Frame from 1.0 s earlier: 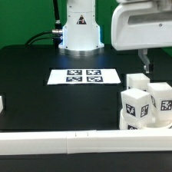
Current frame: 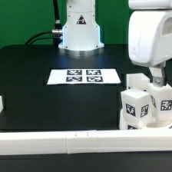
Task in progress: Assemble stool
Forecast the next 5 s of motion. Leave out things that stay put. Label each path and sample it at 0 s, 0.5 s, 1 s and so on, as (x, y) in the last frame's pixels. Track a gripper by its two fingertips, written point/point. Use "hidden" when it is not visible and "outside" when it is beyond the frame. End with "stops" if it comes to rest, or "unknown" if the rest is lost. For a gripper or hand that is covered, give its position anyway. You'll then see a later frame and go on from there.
white tagged stool leg: (161, 104) (161, 104) (161, 104) (164, 105) (164, 105) (164, 105) (164, 105) (165, 105) (168, 104) stops
white round stool seat with two legs: (143, 110) (143, 110) (143, 110) (143, 110) (142, 110) (142, 109) (143, 110) (143, 110) (144, 108) (144, 106) (143, 107)
gripper: (163, 85)/outside outside/(164, 83) outside/(159, 94) (164, 103)/(163, 96) (159, 103)/(169, 98) (156, 102)/outside (155, 102)/outside (159, 99)/outside (170, 97)/outside outside (170, 90)/outside

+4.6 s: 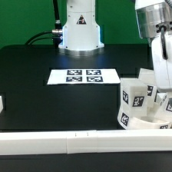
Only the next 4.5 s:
white tagged stool leg: (169, 104) (168, 104) (167, 105) (166, 105) (166, 105) (166, 105) (166, 105) (165, 105) (163, 105) (160, 107)
white round stool seat with two legs: (144, 106) (143, 107) (142, 109) (142, 109) (142, 109) (142, 109) (142, 109) (141, 109) (140, 108) (142, 106)
gripper: outside (170, 86)/outside (167, 84)/outside (164, 76)/outside (162, 81)/outside (161, 89)/outside (167, 99)/(170, 88) (166, 102)/(166, 94) (156, 100)/(168, 95) (151, 100)/(168, 97)

